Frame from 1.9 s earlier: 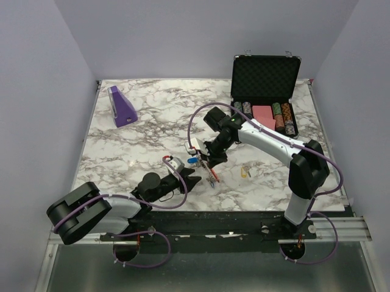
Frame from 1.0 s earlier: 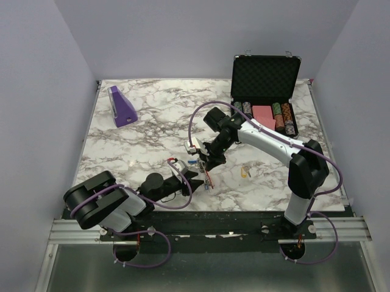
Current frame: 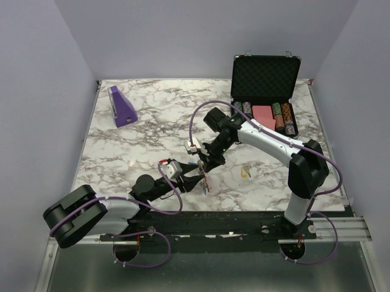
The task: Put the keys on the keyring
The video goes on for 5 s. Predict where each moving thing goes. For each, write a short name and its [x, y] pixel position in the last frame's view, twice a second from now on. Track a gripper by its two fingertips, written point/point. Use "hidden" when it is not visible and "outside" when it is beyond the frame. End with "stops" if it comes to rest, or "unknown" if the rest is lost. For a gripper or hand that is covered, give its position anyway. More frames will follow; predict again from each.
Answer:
robot's left gripper: [200, 166]/[205, 175] [202, 170]/[204, 174] [203, 171]/[205, 174] [204, 173]/[204, 173] [201, 169]/[201, 169] [202, 170]/[202, 170] [202, 172]/[202, 172] [202, 172]/[202, 172] [202, 172]/[202, 172] [196, 161]/[207, 176] [187, 158]/[199, 175]

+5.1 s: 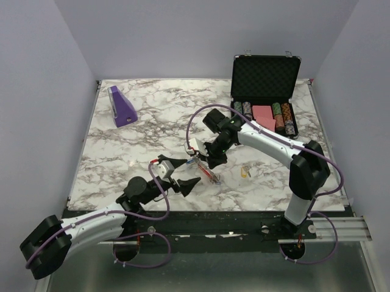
red keyring with blue-tagged keys: [205, 172] [204, 173] [204, 174] [205, 176] [205, 176] [204, 176] [197, 179] [199, 178] stops
robot's left gripper: [188, 161]/[200, 177] [195, 171]/[203, 182] [200, 168]/[206, 178] [204, 170]/[206, 174] [204, 171]/[206, 173] [206, 172]/[206, 172] [199, 172]/[199, 172] [200, 171]/[200, 171] stops
robot's right gripper: [210, 168]/[210, 168] [209, 170]/[209, 170] [207, 171]/[207, 171] [207, 173]/[207, 173] [207, 174]/[207, 174] [207, 175]/[206, 173] [210, 177]/[206, 168] [203, 175]/[200, 169] stops

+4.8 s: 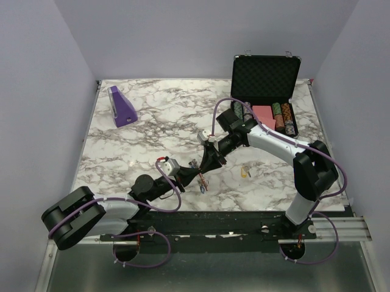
robot's left gripper: [201, 169]/[201, 169] [200, 167]/[200, 167] [200, 167]/[200, 167] [200, 168]/[200, 168] [201, 169]/[201, 169] [190, 158]/[201, 171] [179, 159]/[192, 170] [192, 168]/[201, 180] [199, 172]/[205, 181] [205, 175]/[207, 178] [206, 177]/[206, 177]
robot's right gripper: [201, 172]/[199, 170] [201, 172]/[200, 170] [202, 173]/[200, 169] [202, 173]/[200, 170] [201, 172]/[201, 172] [202, 166]/[202, 166] [210, 167]/[210, 167] [210, 175]/[210, 175] [208, 176]/[208, 176] [207, 177]/[207, 177] [208, 180]/[206, 176]

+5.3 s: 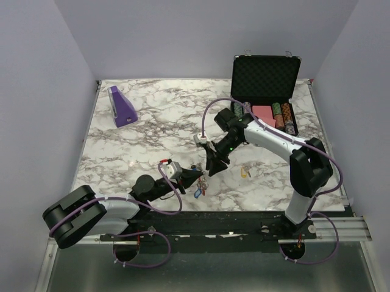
red keyring with blue-tagged keys: [199, 181] [202, 180] [203, 178] [204, 174] [204, 175] [204, 175] [203, 177] stops
robot's left gripper: [203, 173]/[203, 173] [203, 173]/[203, 173] [203, 172]/[203, 172] [196, 168]/[202, 178] [198, 171]/[203, 178] [203, 170]/[206, 174] [203, 172]/[205, 175] [205, 175]/[205, 175] [202, 176]/[202, 176] [203, 171]/[203, 171] [203, 171]/[203, 171]

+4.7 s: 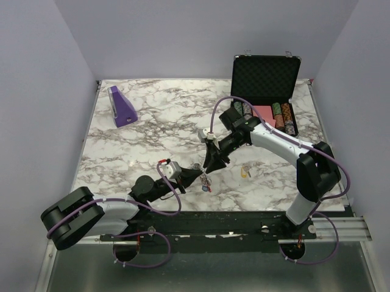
robot's left gripper: [203, 171]/[203, 171] [203, 171]/[203, 171] [203, 170]/[203, 170] [201, 168]/[201, 168] [202, 169]/[202, 169] [198, 165]/[204, 172] [198, 170]/[202, 176] [197, 168]/[201, 174] [199, 172]/[202, 176] stops

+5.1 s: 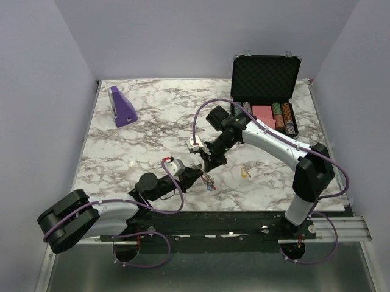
red keyring with blue-tagged keys: [205, 179] [206, 179] [206, 179] [206, 179] [206, 179] [206, 179] [201, 177] [196, 178] [197, 179] [196, 181] [194, 178]
robot's right gripper: [206, 171]/[206, 171] [206, 171]/[206, 171] [205, 171]/[205, 171] [206, 172]/[206, 172] [206, 172]/[206, 172] [206, 172]/[206, 172] [206, 176]/[203, 171] [202, 181]/[199, 174] [200, 177]/[196, 171] [198, 176]/[197, 173] [197, 173]/[197, 173]

